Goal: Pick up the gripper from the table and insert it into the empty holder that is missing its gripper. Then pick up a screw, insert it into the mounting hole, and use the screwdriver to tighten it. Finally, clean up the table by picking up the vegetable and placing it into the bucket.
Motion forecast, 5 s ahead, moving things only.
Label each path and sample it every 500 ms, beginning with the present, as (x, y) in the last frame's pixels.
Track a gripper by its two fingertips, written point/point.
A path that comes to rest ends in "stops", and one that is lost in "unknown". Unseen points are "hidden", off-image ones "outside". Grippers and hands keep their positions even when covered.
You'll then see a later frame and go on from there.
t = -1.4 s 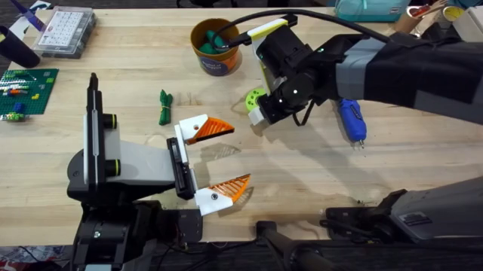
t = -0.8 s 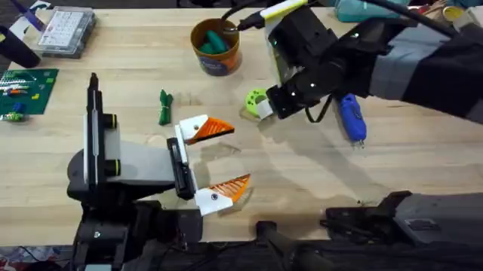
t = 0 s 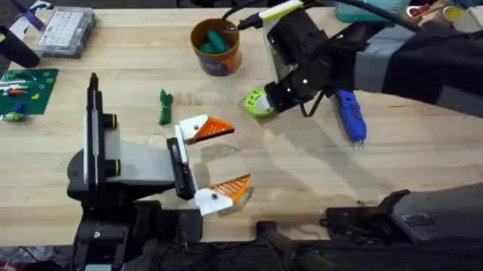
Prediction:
robot's right gripper: (266, 105)/(281, 99) (264, 103)/(279, 97) (265, 107)/(279, 100) (264, 109)/(279, 102) (265, 107)/(276, 102) (268, 106)/(274, 102) (270, 103)/(270, 103) (270, 103)/(270, 103) (274, 97)/(274, 97) (286, 75)/(286, 75) (261, 48)/(261, 48)

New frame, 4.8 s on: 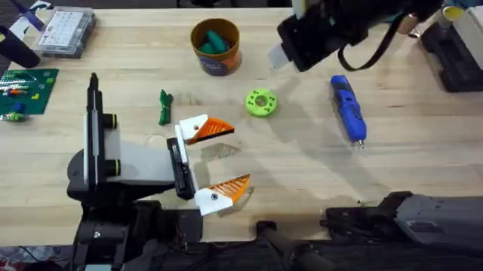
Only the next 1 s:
robot's right gripper: (277, 60)/(277, 60) (229, 68)/(229, 68) (200, 110)/(200, 110)

